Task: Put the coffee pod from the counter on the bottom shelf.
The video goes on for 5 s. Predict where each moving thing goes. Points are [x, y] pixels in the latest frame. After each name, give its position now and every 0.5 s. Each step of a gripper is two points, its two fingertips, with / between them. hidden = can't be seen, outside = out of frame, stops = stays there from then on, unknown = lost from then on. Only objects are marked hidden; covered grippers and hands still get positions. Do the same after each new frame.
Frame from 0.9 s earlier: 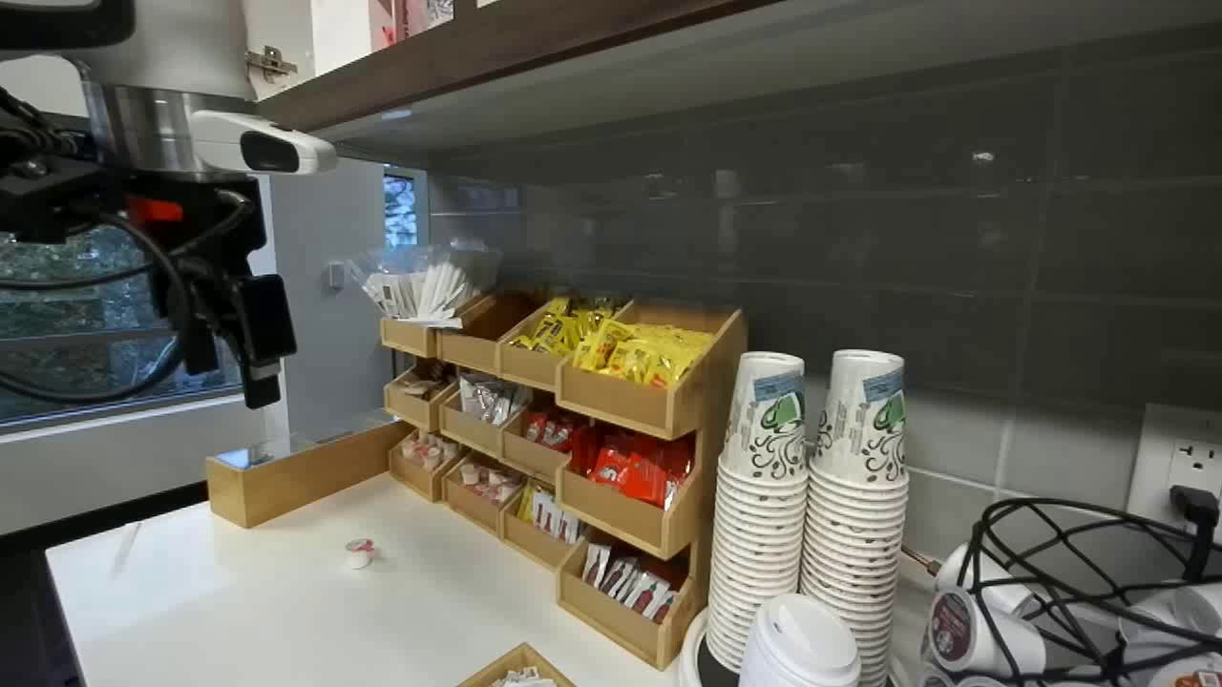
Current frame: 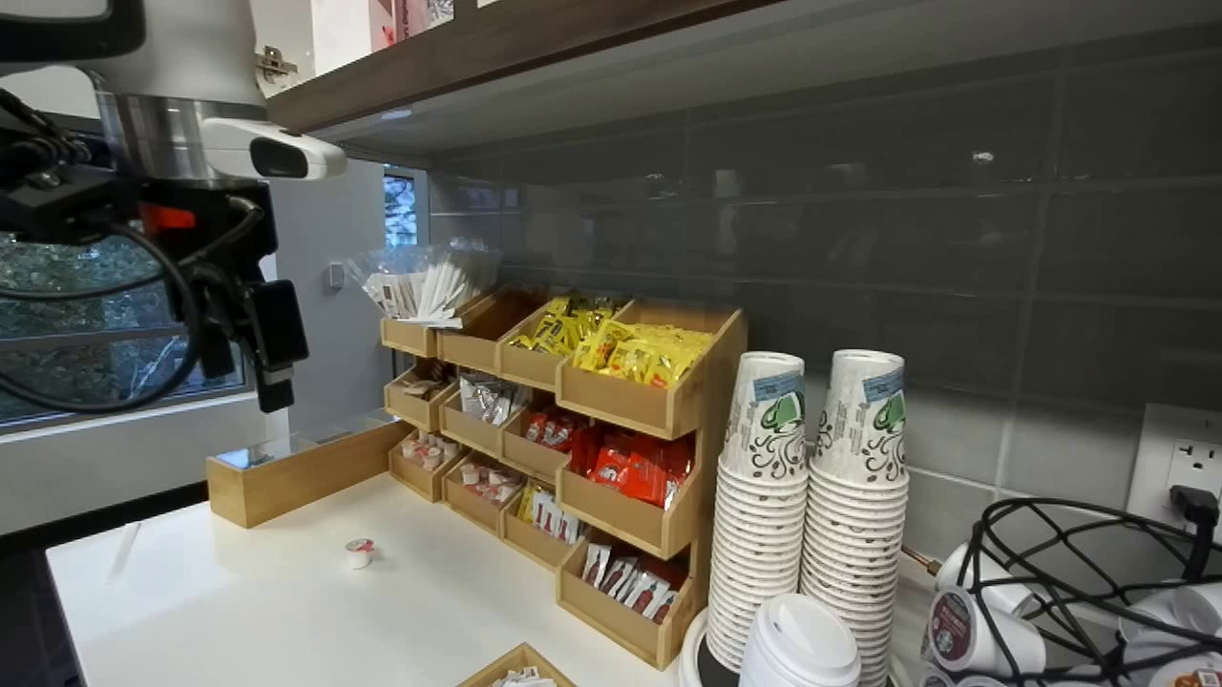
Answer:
gripper: [279, 410]/[223, 380] [352, 475]/[296, 444] [338, 518]/[284, 488] [340, 539]/[287, 508] [353, 543]/[301, 512] [377, 567]/[329, 531] [384, 568]/[352, 545] [377, 550]/[373, 547] [382, 539]/[382, 539] [395, 505]/[394, 504] [424, 488]/[424, 487]

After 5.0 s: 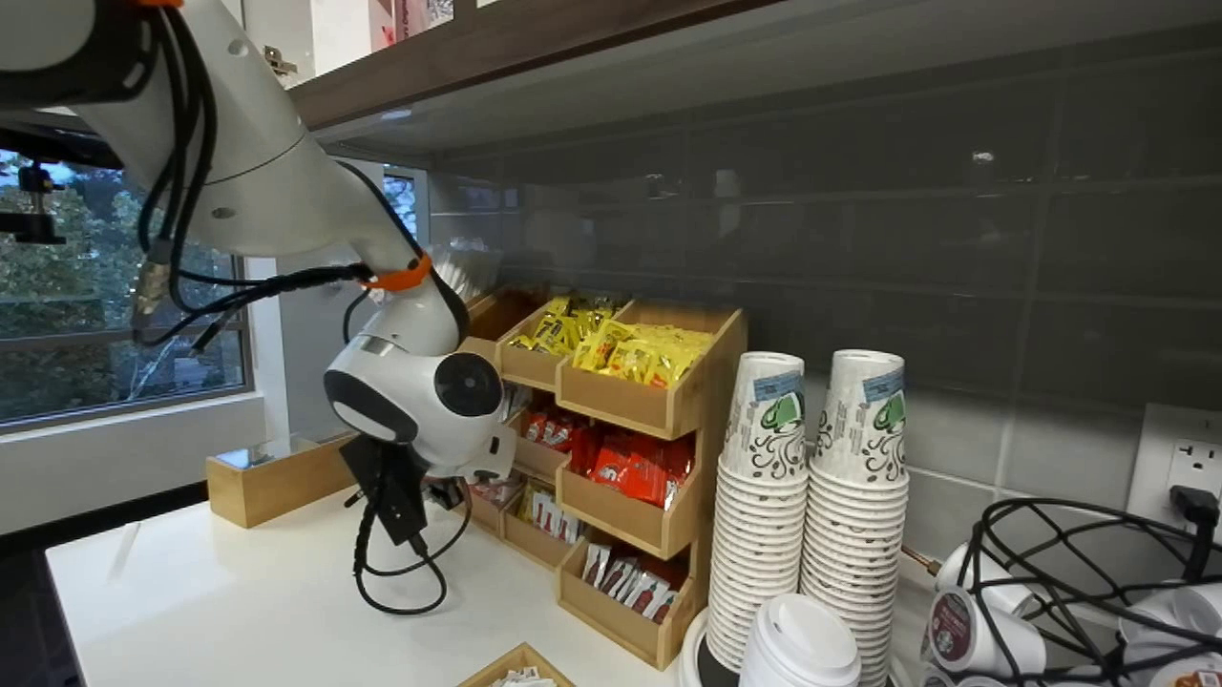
gripper: [424, 488]/[424, 487] [449, 478]/[449, 478] [445, 478]/[445, 477] [447, 474]/[447, 473] [455, 473]/[455, 473] [468, 473]/[468, 472] [470, 487]/[467, 475] [468, 496]/[458, 456] [458, 483]/[439, 435] [446, 488]/[419, 443] [421, 498]/[387, 455]

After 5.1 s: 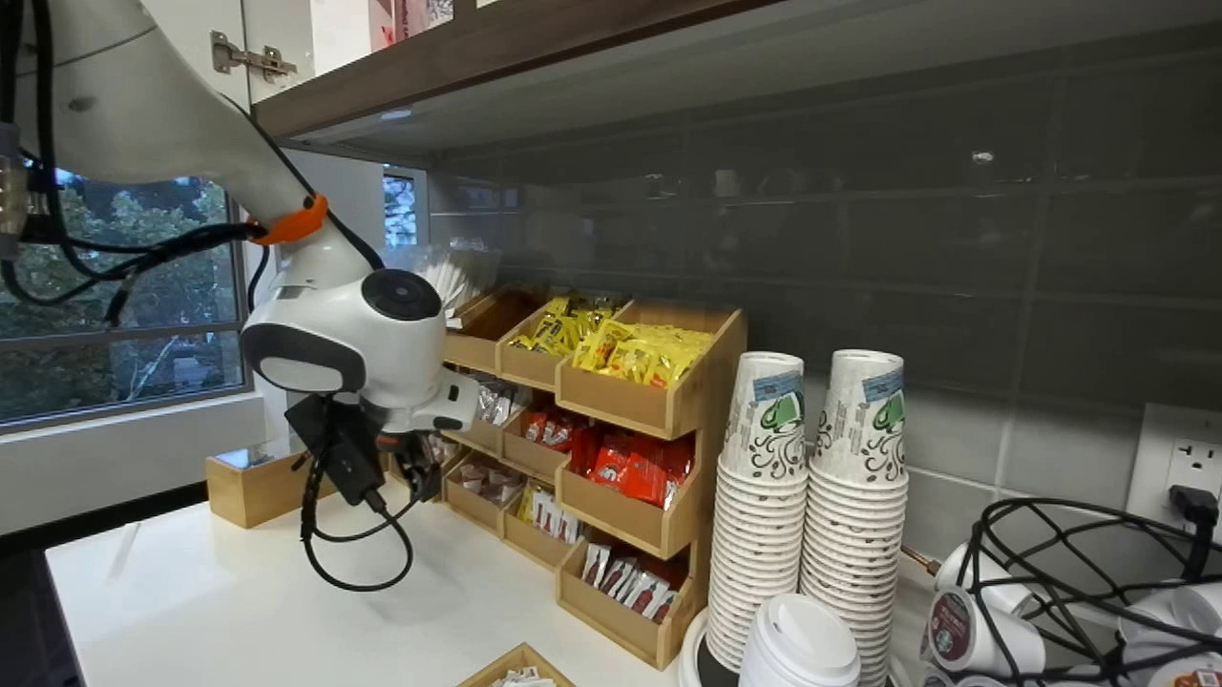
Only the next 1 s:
gripper: [417, 498]/[382, 455] [402, 488]/[365, 448] [397, 479]/[349, 451]

